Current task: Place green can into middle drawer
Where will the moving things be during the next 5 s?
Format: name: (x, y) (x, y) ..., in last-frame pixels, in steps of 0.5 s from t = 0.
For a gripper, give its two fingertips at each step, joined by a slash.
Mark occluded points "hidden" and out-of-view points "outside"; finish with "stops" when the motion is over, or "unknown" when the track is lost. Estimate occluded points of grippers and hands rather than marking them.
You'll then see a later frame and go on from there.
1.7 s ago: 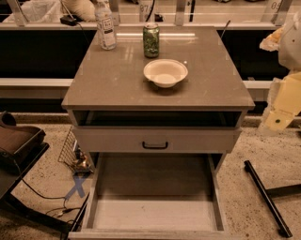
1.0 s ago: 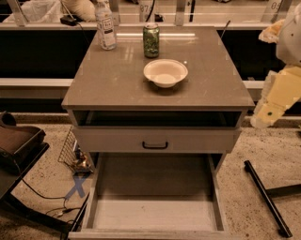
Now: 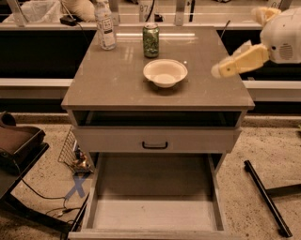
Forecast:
robot gripper with yellow fingers: (214, 72)/(254, 13) (208, 48)/(257, 3) (194, 35)/(240, 0) (177, 27)/(216, 0) (161, 23)/(194, 0) (151, 26)/(185, 3) (142, 29)/(177, 6) (138, 33)/(170, 12) (138, 36)/(162, 20) (139, 37)/(155, 26) (142, 35)/(149, 28)

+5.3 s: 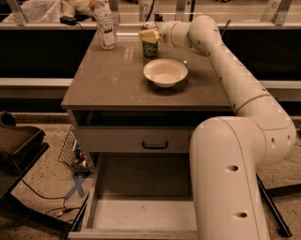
green can: (150, 40) (149, 38) (152, 31) (162, 25) (178, 16) (191, 44) (216, 96) (226, 136) (218, 146) (191, 169) (176, 179)
robot gripper with yellow fingers: (140, 35)/(147, 28) (139, 34)/(146, 26) (141, 27)/(149, 20) (151, 21)/(159, 13) (165, 9)/(174, 2) (176, 41)/(189, 28) (201, 94)/(214, 79) (214, 135)/(226, 120) (206, 146)/(218, 130) (182, 172)/(190, 154) (169, 184)/(174, 165)

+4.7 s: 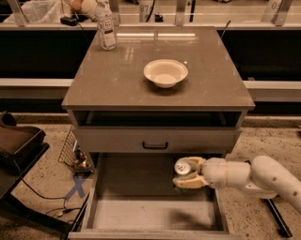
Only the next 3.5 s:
green can: (182, 177) (173, 180) (165, 184) (155, 188) (148, 191) (144, 193) stops
robot gripper with yellow fingers: (174, 181)/(180, 162) (166, 186)/(171, 167) (158, 190)/(162, 171) (149, 194)/(152, 175) (142, 197)/(145, 178) (139, 199)/(142, 180) (138, 199)/(141, 178) (137, 198)/(140, 176)

